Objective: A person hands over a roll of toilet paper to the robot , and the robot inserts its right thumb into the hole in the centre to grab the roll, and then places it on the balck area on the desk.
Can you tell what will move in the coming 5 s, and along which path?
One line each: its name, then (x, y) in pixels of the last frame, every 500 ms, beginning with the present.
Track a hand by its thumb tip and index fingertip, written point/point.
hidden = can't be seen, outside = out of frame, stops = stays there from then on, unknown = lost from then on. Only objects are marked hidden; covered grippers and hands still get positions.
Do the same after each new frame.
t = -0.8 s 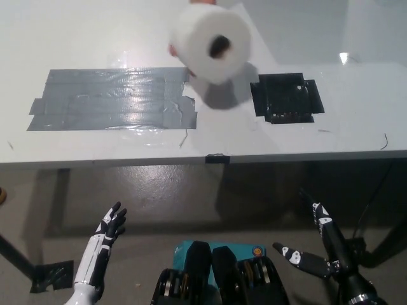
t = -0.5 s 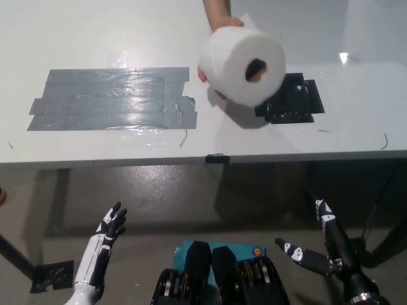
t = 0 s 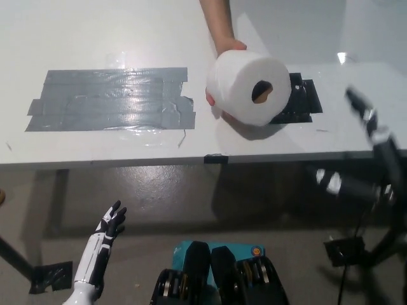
white toilet paper roll: (249, 88) (241, 87) (240, 88) (235, 88) (234, 88) (237, 81) stops
left robot hand: (123, 210)/(119, 201) (123, 203)/(120, 193) (129, 203)/(125, 193) (132, 202)/(129, 191) (133, 201)/(131, 190) (134, 201)/(131, 189) (135, 200)/(132, 189) (136, 198)/(133, 187) (137, 197)/(134, 186) (138, 196)/(135, 186) (140, 197)/(137, 186)
right robot hand: (307, 170)/(348, 90) (298, 85)/(317, 0) (264, 93)/(270, 19) (243, 103)/(246, 32) (247, 99)/(249, 28) (265, 76)/(273, 4) (257, 76)/(264, 4) (242, 72)/(252, 1) (243, 75)/(248, 4) (243, 80)/(245, 10) (243, 80)/(244, 10)
human hand: (245, 46)/(246, 117) (233, 53)/(242, 118) (233, 53)/(231, 126) (230, 55)/(226, 128) (230, 56)/(225, 128) (228, 51)/(229, 125) (229, 51)/(230, 126) (229, 51)/(229, 126) (229, 51)/(229, 126) (229, 51)/(229, 126) (229, 50)/(238, 122)

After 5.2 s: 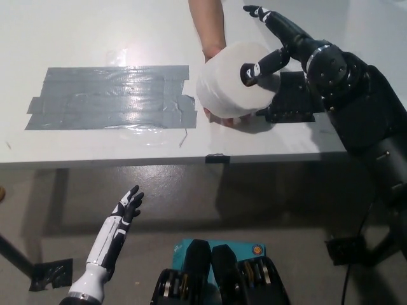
white toilet paper roll: (238, 80) (242, 76) (238, 76) (231, 76) (236, 64) (253, 45) (309, 5) (320, 48) (323, 97) (317, 95) (318, 94)
left robot hand: (141, 197)/(138, 186) (142, 196)/(140, 185) (145, 193)/(143, 181) (149, 193)/(148, 182) (150, 191)/(149, 179) stops
right robot hand: (244, 78)/(244, 8) (250, 75)/(243, 15) (244, 77)/(228, 26) (235, 78)/(225, 42) (249, 64)/(247, 27) (275, 46)/(277, 27) (332, 5)/(333, 3) (327, 37)/(347, 1) (341, 66)/(331, 45) (329, 65)/(329, 32) outside
human hand: (230, 50)/(244, 119) (231, 50)/(249, 116) (230, 49)/(246, 116) (226, 49)/(242, 117) (230, 39)/(244, 105) (211, 0)/(195, 3) outside outside outside outside outside

